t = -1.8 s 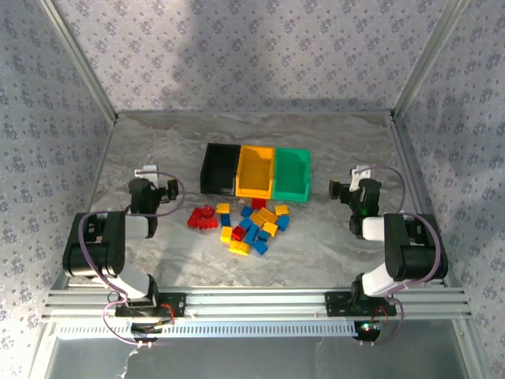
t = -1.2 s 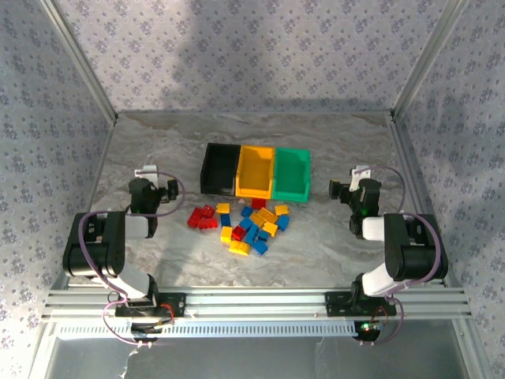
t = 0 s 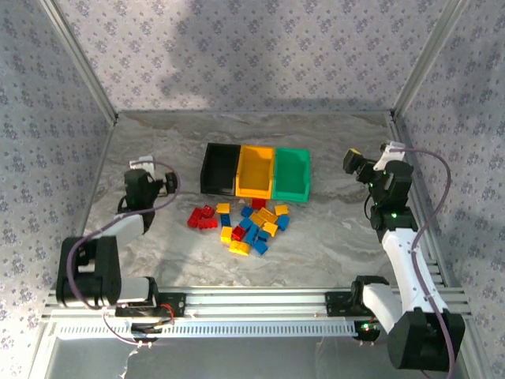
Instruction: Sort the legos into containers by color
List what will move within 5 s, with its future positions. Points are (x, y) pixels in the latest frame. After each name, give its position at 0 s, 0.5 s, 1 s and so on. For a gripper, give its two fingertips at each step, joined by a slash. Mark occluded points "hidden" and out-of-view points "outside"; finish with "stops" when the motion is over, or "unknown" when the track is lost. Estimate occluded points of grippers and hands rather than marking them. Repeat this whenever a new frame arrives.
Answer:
blue square brick: (282, 222) (282, 222) (282, 222) (283, 221) (283, 221) hidden hidden (252, 165) stops
yellow square brick: (270, 229) (270, 229) (270, 229) (270, 229) (270, 229) (270, 229) (270, 229) (270, 229) (270, 229) (272, 229) (280, 205)
robot's left gripper: (142, 177)/(169, 173) (179, 189)/(200, 182) (184, 194)/(207, 190) (180, 196)/(204, 192) (176, 193)/(200, 189) stops
robot's right gripper: (352, 152)/(381, 159) (286, 220)/(309, 221) (276, 225)/(295, 228) (277, 218)/(293, 221) (282, 219)/(289, 220) (292, 185)/(299, 187) (252, 163)/(264, 165) (259, 195)/(274, 194) (265, 225)/(280, 224) (263, 226)/(275, 226) (275, 203)/(286, 204)

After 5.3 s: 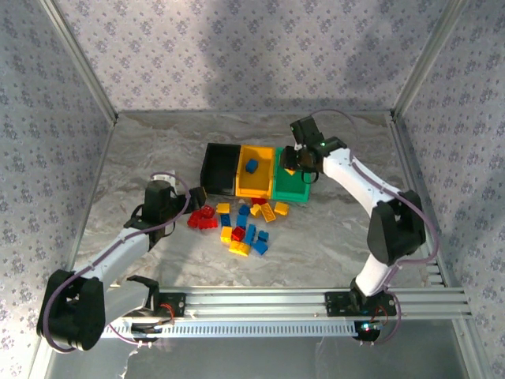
red square brick: (208, 212) (208, 212) (208, 212) hidden hidden hidden hidden (217, 176) stops
robot's left gripper: (176, 196)/(200, 191) (180, 198)/(205, 194) (186, 197)/(208, 195) (195, 208)/(212, 209) (201, 207)/(215, 209) (206, 207)/(213, 209) (212, 183)/(218, 184) (208, 173)/(224, 177) (199, 200)/(216, 202) (208, 219)/(223, 221) (201, 224)/(216, 226)
robot's right gripper: (285, 163)/(296, 164) (284, 179)/(302, 179) (300, 200)/(318, 201) (310, 213)/(326, 214) (304, 218)/(320, 218) (307, 213)/(323, 215) (320, 207)/(335, 211) (311, 212)/(326, 214) (282, 226)/(297, 224) (256, 214)/(272, 210) (252, 208)/(263, 205)

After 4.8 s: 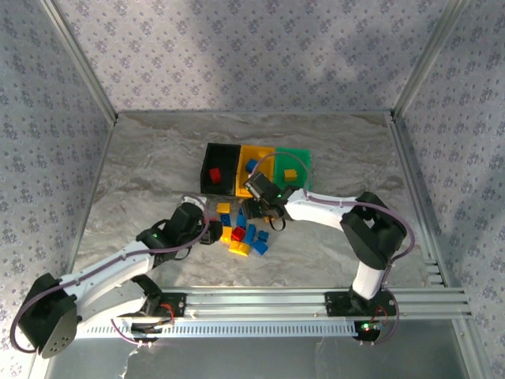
yellow square brick: (226, 235) (226, 235) (226, 235) (226, 235) hidden hidden hidden hidden (296, 181) stops
robot's left gripper: (204, 224)/(219, 226) (197, 226)/(212, 227) (200, 233)/(215, 234) (209, 234)/(224, 236) (218, 235)/(233, 238) (221, 233)/(231, 235) (228, 220)/(236, 221) (279, 174)/(287, 177) (283, 164)/(300, 171) (245, 184)/(262, 191) (209, 201)/(226, 205)
robot's right gripper: (249, 209)/(263, 205) (255, 206)/(263, 205) (284, 171)/(298, 172) (286, 185)/(302, 186) (293, 193)/(308, 194) (295, 196)/(310, 197) (302, 199)/(318, 200) (309, 211)/(325, 213) (308, 216)/(324, 218) (277, 234)/(292, 232) (260, 227)/(275, 225)

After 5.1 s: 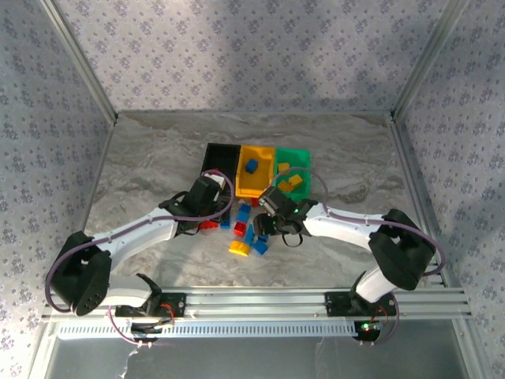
blue square brick: (263, 236) hidden hidden hidden hidden (265, 166) stops
long blue brick: (250, 235) (251, 235) (251, 235) (252, 235) (252, 235) (252, 235) (252, 235) (252, 235) hidden (254, 237) (256, 220)
robot's left gripper: (208, 201)/(225, 206) (205, 197)/(222, 201) (200, 196)/(218, 200) (199, 196)/(216, 200) (195, 198)/(213, 200) (201, 200)/(218, 203) (220, 205)/(235, 212) (239, 221)/(253, 230) (247, 226)/(260, 235) (252, 230)/(260, 235) (258, 218)/(263, 222)
robot's right gripper: (259, 227)/(274, 225) (254, 232)/(267, 229) (262, 239)/(276, 236) (263, 231)/(273, 229) (253, 169)/(266, 169) (274, 193)/(288, 192) (305, 209)/(319, 210) (310, 212)/(324, 214) stops

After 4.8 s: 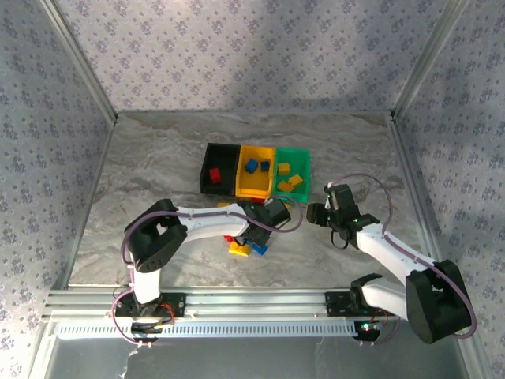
long blue brick: (254, 237) (259, 195) (262, 171) hidden (257, 178) stops
robot's left gripper: (253, 229)/(258, 233) (258, 183)/(263, 186) (253, 163)/(266, 170) (237, 175)/(253, 181) (209, 187)/(225, 190) (202, 215)/(217, 217) (198, 225)/(216, 227) (196, 222)/(216, 223) (200, 221)/(222, 223) (201, 219)/(218, 221) (205, 188)/(222, 189)
robot's right gripper: (311, 211)/(325, 212) (310, 210)/(324, 212) (310, 211)/(324, 213) (308, 214)/(322, 215) (301, 215)/(315, 215) stops

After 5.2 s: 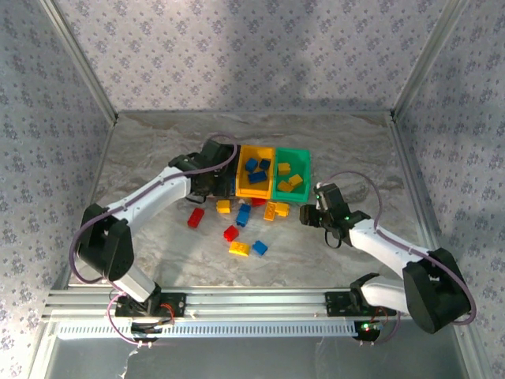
robot's left gripper: (207, 190)/(224, 191) (200, 222)/(217, 224) (200, 224)/(221, 227) (196, 218)/(222, 220) (193, 227)/(213, 229) (183, 231)/(207, 231) (181, 218)/(205, 216) (185, 218)/(206, 217) (190, 220)/(198, 220) (203, 193)/(209, 193) (203, 178)/(223, 179)
robot's right gripper: (304, 212)/(319, 213) (305, 213)/(319, 213) (304, 213)/(319, 213) (304, 213)/(319, 213) (304, 213)/(319, 213) (304, 213)/(319, 213) (304, 212)/(319, 213) (304, 212)/(319, 213) (304, 213)/(319, 213) (304, 213)/(319, 213) (284, 220)/(299, 217)

